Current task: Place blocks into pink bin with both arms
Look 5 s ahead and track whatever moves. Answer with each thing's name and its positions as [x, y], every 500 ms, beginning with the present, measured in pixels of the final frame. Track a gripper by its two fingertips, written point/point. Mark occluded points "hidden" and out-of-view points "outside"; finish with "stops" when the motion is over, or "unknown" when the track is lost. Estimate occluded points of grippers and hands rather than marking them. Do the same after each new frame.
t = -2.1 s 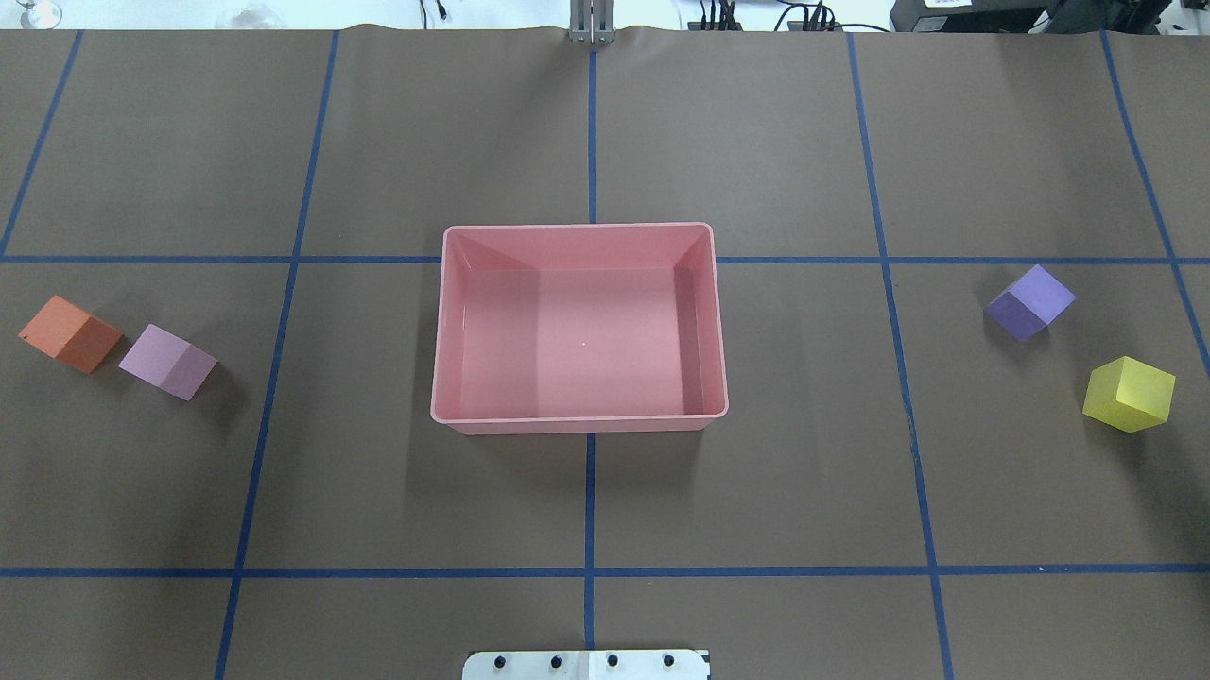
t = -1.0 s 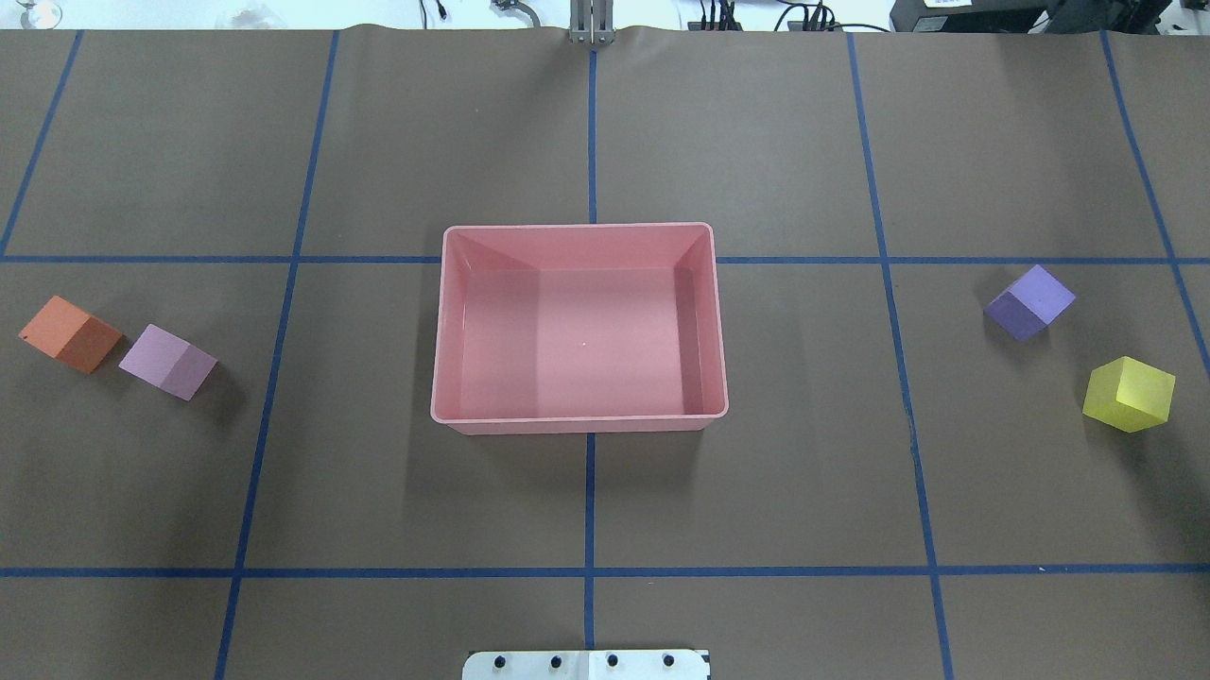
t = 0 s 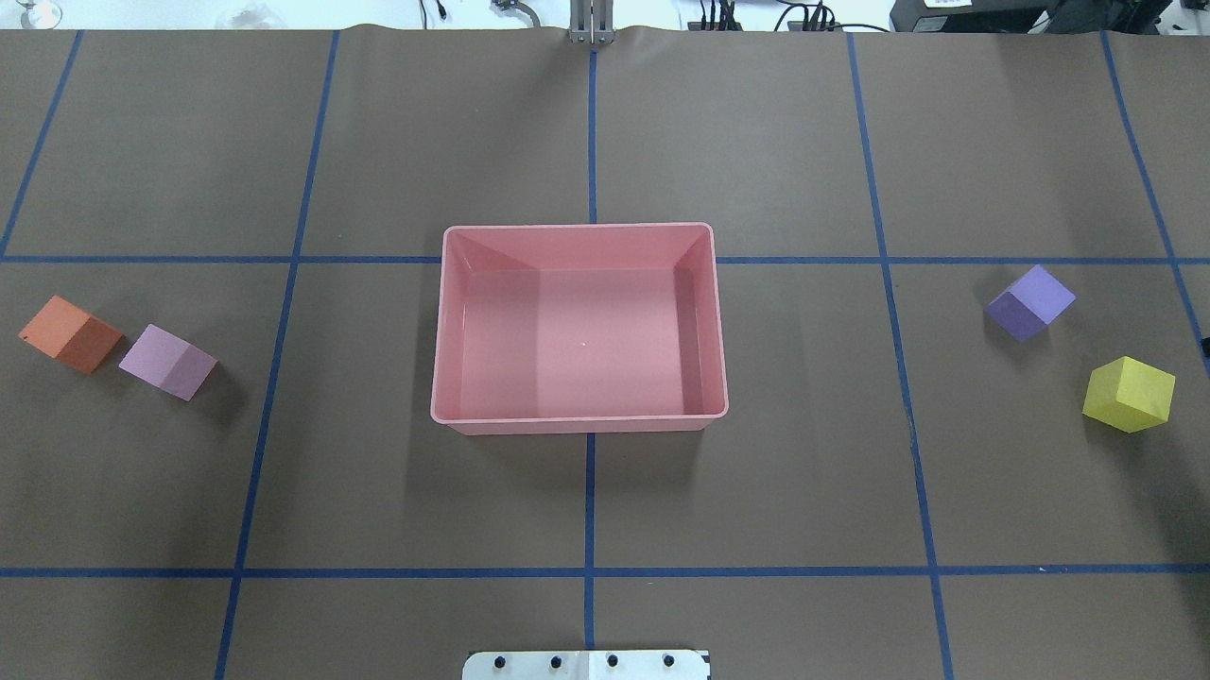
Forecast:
pink block: [168, 361] [168, 361] [168, 361] [168, 361] [168, 361] [168, 361] [168, 361] [168, 361] [169, 361] [183, 360] [286, 334]
yellow block: [1129, 395] [1129, 395] [1129, 395] [1129, 395] [1122, 393] [1073, 348] [1001, 282] [834, 252] [709, 300] [653, 341] [641, 338]
robot's left gripper: outside outside outside outside outside outside [8, 300]/[72, 311] [106, 336]/[166, 357] [135, 353]/[194, 375] [144, 347]/[199, 369] [216, 352]/[252, 355]
robot's right gripper: [1208, 349]/outside [1146, 350]/outside [1125, 341]/[1195, 369] [1102, 360]/[1172, 386] [1099, 381]/[1151, 398] [1086, 344]/[1126, 360] [1002, 257]/[1041, 272] [810, 237]/[851, 252] [679, 285]/[723, 297] [632, 331]/[676, 341] [623, 329]/[677, 341]

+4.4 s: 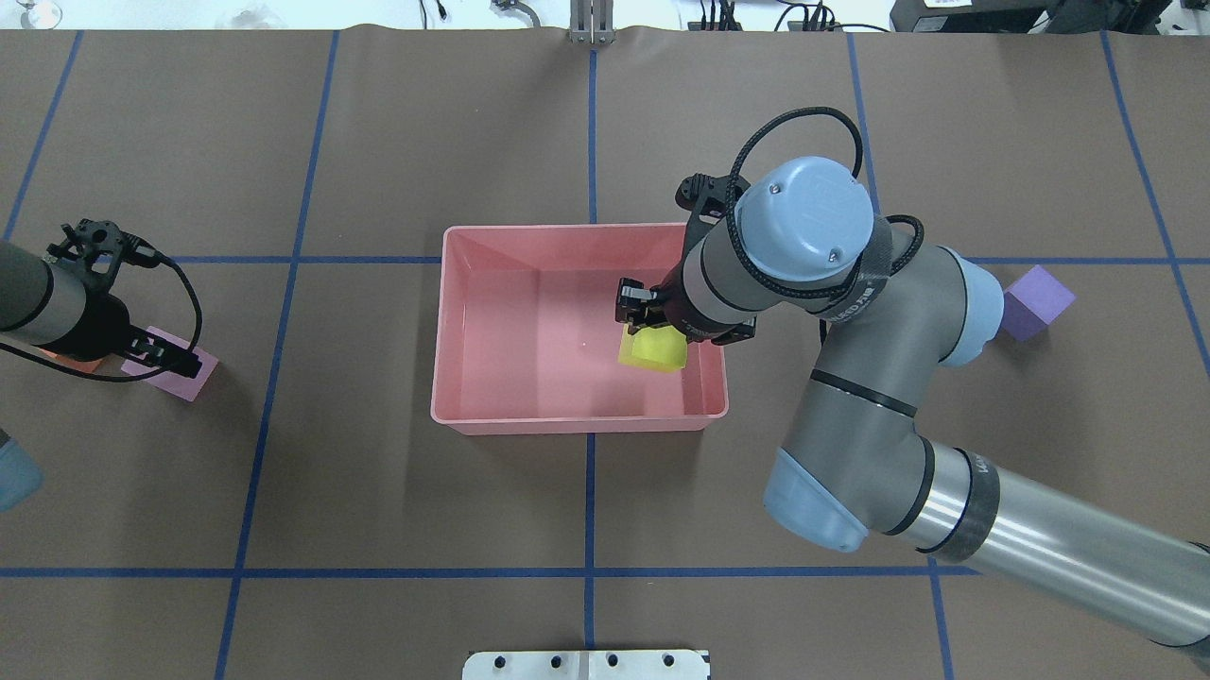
pink block: [170, 363] [273, 337] [376, 311] [467, 304] [523, 314] [539, 317] stops
purple block: [1030, 302] [1030, 302] [1030, 302] [1030, 302] [1030, 302] [1030, 302] [1030, 302] [1025, 299] [1008, 291] [891, 228] [723, 258]
yellow block: [654, 342] [643, 338] [631, 334] stops
robot's left gripper: [142, 348]/[198, 369] [200, 354]/[236, 359] [334, 318]/[372, 303] [471, 307]/[512, 287] [495, 312]/[538, 292] [479, 309]/[551, 276] [480, 307]/[552, 274] [477, 302]/[550, 268] [393, 326]/[468, 308] [181, 319]/[253, 331] [17, 268]/[79, 296]
robot's right gripper: [634, 326]/[679, 337] [626, 333]/[672, 343] [655, 266]/[728, 291] [800, 205]/[871, 230] [925, 227]/[995, 251] [1002, 260]/[1066, 290] [1016, 272]/[1077, 304] [1017, 281]/[1072, 310] [998, 272]/[1039, 296] [886, 202]/[926, 230] [719, 235]/[754, 263]

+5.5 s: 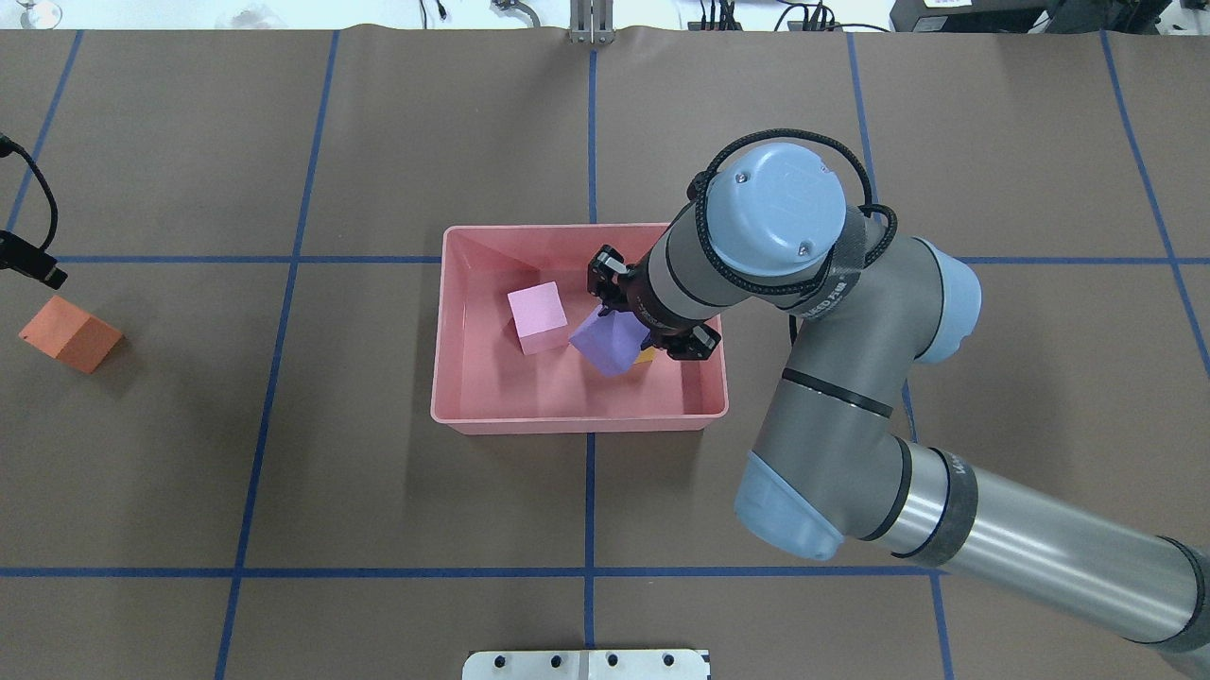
orange block: [70, 334] [70, 334] [70, 334] [70, 334] [71, 336] [109, 329] [188, 302] [353, 302] [492, 355] [522, 376] [512, 378]
purple block: [611, 338] [606, 372] [600, 390] stops
robot's left gripper: outside/[58, 281] outside/[54, 286] [9, 294]/[67, 312] [39, 301]/[93, 327] [47, 326]/[97, 353] [87, 332]/[119, 348] [202, 297]/[239, 298] [400, 327]/[442, 320] [461, 342]/[514, 335] [401, 333]/[473, 321] [168, 306]/[235, 307]
robot's right gripper: [607, 313]/[643, 341] [597, 350]/[635, 377] [606, 338]/[672, 387] [659, 283]/[727, 333] [699, 242]/[768, 291] [796, 218]/[867, 259] [893, 252]/[967, 279] [960, 275]/[1036, 292] [967, 279]/[1043, 295] [971, 278]/[1048, 295] [1056, 273]/[1136, 287]

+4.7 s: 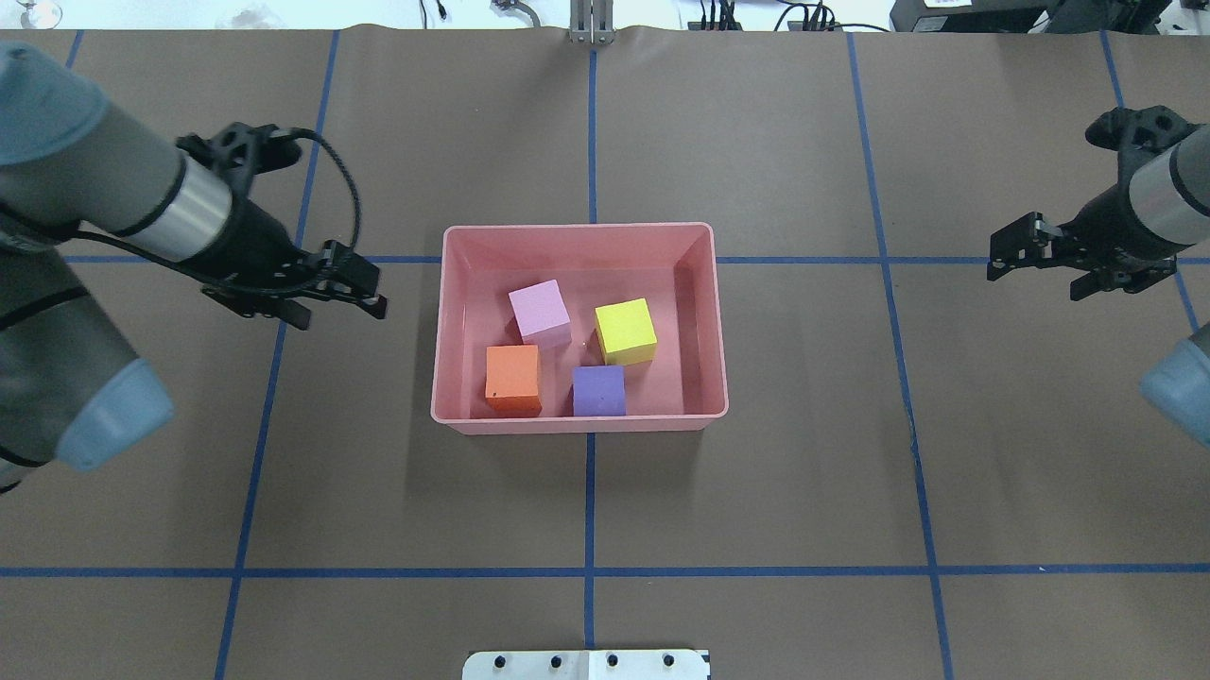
robot's left gripper: [319, 322]/[389, 313] [43, 290]/[109, 301] outside outside outside outside outside outside outside outside outside
robot's right gripper: [990, 275]/[1068, 293] [1130, 278]/outside outside outside outside outside outside outside outside outside outside

